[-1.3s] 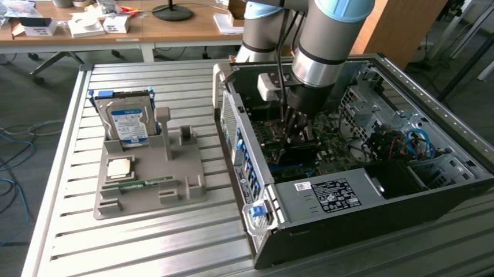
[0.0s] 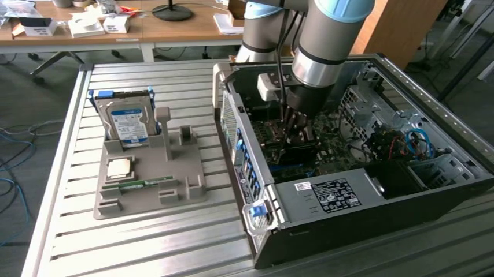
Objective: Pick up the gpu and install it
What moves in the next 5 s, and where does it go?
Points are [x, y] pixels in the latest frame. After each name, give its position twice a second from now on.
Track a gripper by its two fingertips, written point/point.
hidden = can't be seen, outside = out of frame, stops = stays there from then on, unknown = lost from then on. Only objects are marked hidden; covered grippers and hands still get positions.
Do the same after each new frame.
gripper: [285, 143]/[286, 143] [285, 143]/[285, 143] [286, 142]/[286, 142] [286, 141]/[286, 141] [286, 141]/[286, 141] [284, 141]/[284, 141] [281, 141]/[281, 142] [282, 140]/[282, 140] [283, 135]/[283, 135] [283, 134]/[283, 134] [279, 135]/[279, 135]

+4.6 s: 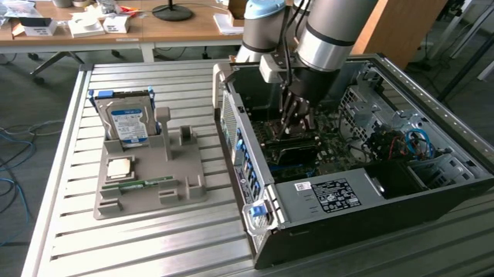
gripper: [283, 134]/[283, 134] [278, 135]/[278, 135] [272, 136]/[273, 136] [268, 137]/[268, 137] [267, 137]/[267, 137] [265, 137]/[265, 138] [262, 138]/[262, 138] [260, 138]/[260, 138] stops

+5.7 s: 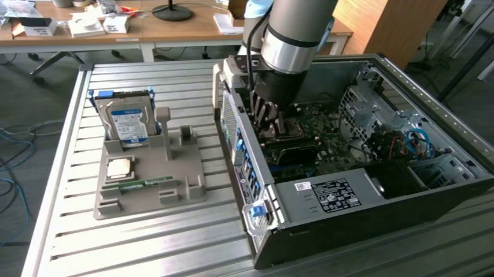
gripper: [257, 139]/[257, 139] [256, 139]/[257, 139] [256, 139]/[256, 139] [256, 139]/[256, 139] [255, 139]/[256, 139] [255, 139]/[256, 139] [256, 139]/[257, 139] [258, 138]/[258, 139] [260, 138]/[260, 138] [263, 138]/[263, 138] [269, 137]/[269, 137]

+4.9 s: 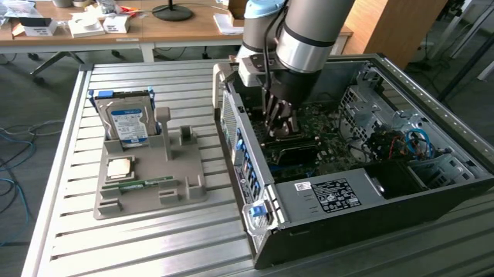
gripper: [268, 137]/[268, 137] [274, 136]/[274, 136] [281, 135]/[281, 135] [287, 134]/[287, 134] [290, 134]/[290, 134] stops

